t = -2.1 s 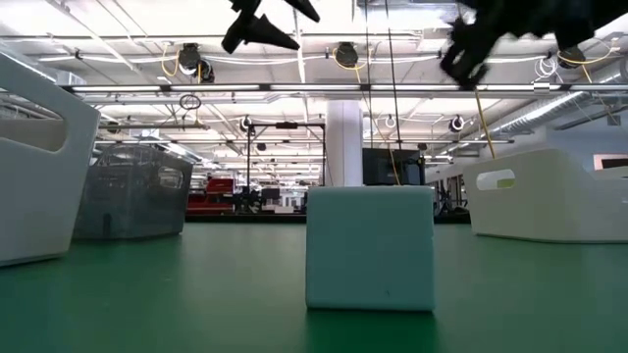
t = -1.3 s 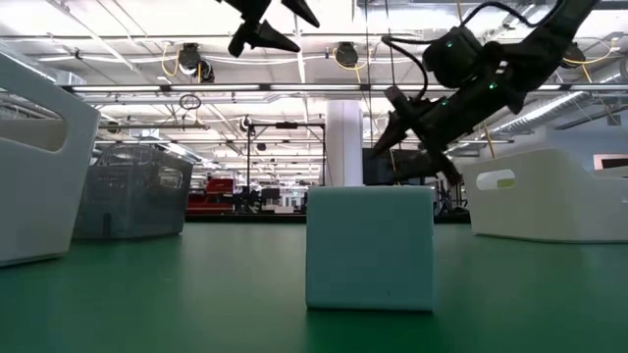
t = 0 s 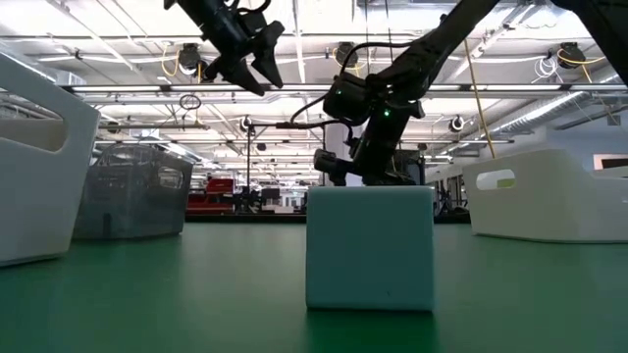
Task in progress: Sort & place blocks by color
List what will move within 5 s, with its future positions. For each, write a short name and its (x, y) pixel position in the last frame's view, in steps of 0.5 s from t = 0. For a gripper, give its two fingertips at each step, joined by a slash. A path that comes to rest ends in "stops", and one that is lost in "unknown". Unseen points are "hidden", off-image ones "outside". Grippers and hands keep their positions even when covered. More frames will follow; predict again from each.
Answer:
flat blue block: hidden hidden hidden hidden hidden hidden hidden (334, 89) (332, 83) (331, 76) (330, 70)
robot's left gripper: (265, 94)/(281, 86) (261, 97)/(277, 91) (259, 99)/(276, 93) (254, 104)/(270, 99) (254, 104)/(270, 99) (248, 109)/(264, 103) (257, 106)/(276, 93) (295, 69)/(312, 42) (319, 80)/(338, 52) (328, 82)/(337, 68) (332, 75)/(336, 70)
robot's right gripper: (338, 212)/(364, 219) (349, 177)/(372, 183) (355, 198)/(377, 202) (371, 219)/(400, 225) (372, 223)/(400, 228) (394, 229)/(407, 229) (374, 197)/(384, 198) (339, 107)/(345, 108) (326, 74)/(331, 76) (332, 82)/(337, 83) (339, 86)/(347, 88)

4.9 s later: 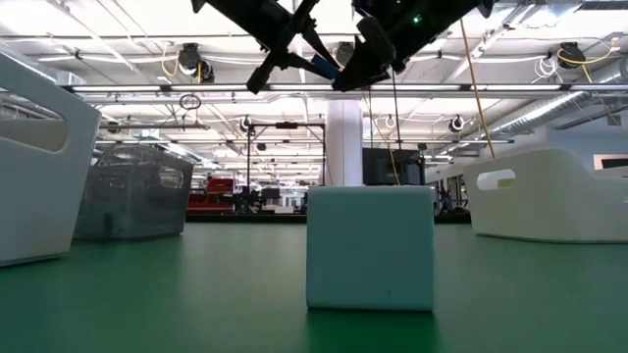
mint green cube: (370, 248) (370, 248) (370, 248) (370, 248) (370, 248) (370, 248) (370, 248) (370, 248) (344, 246) (318, 245) (302, 236)
robot's left gripper: (332, 75)/(336, 70) (328, 81)/(333, 75) outside outside outside outside outside outside outside outside outside
robot's right gripper: (334, 87)/(341, 88) (390, 74)/(398, 86) (399, 65)/(406, 84) (372, 27)/(375, 68) outside/(389, 22) outside/(387, 11) outside/(311, 53) (323, 128)/(304, 170) (315, 108)/(286, 167) (305, 201)/(279, 232) (272, 244)/(271, 257)

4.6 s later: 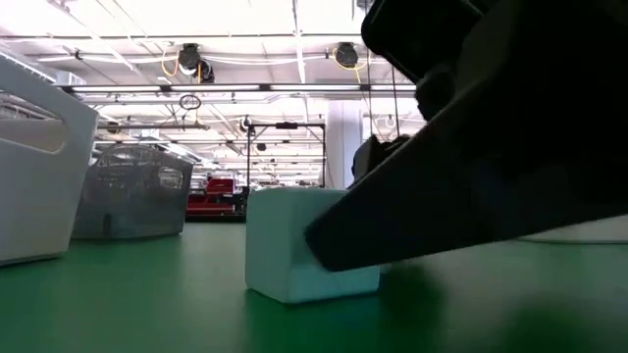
mint green cube: (311, 244) (298, 233) (305, 83) hidden hidden hidden hidden hidden hidden hidden hidden
robot's right gripper: (289, 232)/(271, 257) (265, 239)/(268, 253) (282, 87)/(285, 104) outside/(349, 3) outside outside outside outside outside outside outside

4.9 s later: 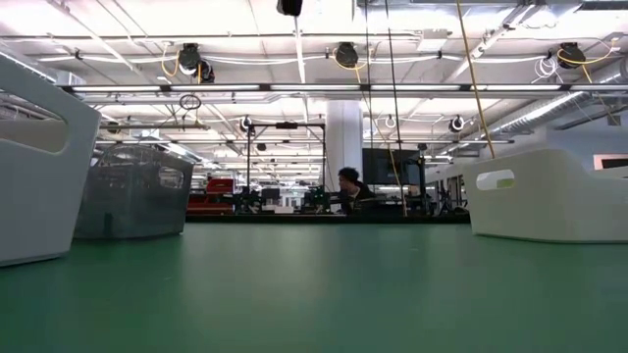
mint green cube: hidden (341, 28) (319, 77) (186, 75) (95, 83) hidden hidden hidden hidden hidden hidden
robot's left gripper: outside (340, 27)/(347, 11) (320, 88)/(332, 74) (196, 85)/(214, 77) (87, 96)/(108, 94) (78, 179)/(101, 174) (70, 187)/(107, 179) (159, 103)/(175, 75) (181, 31)/(167, 9) (156, 43)/(153, 30) (125, 40)/(120, 25)
robot's right gripper: outside (373, 29)/(388, 31) (398, 115)/(404, 114) (395, 98)/(402, 104) (399, 90)/(409, 99) (399, 93)/(410, 101) (399, 93)/(410, 101) (399, 93)/(410, 101) (400, 102)/(412, 110) (402, 111)/(414, 118) (403, 111)/(415, 119)

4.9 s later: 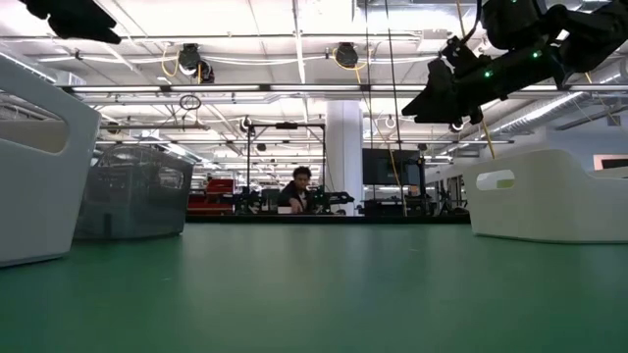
robot's left gripper: (125, 43)/(120, 28) (166, 32)/(163, 16) (176, 82)/(175, 67) (175, 85)/(174, 68) (175, 86)/(174, 70) (175, 86)/(174, 70) (175, 86)/(174, 70) (166, 71)/(168, 51) (143, 72)/(156, 57) (113, 76)/(134, 66) (82, 77)/(109, 72)
robot's right gripper: (403, 111)/(415, 119) (403, 111)/(415, 119) (403, 112)/(415, 119) (403, 112)/(415, 119) (426, 115)/(437, 125) (435, 126)/(445, 136) (437, 121)/(447, 131) (454, 73)/(461, 89) (484, 36)/(488, 56) (538, 21)/(550, 38) (578, 11)/(597, 26)

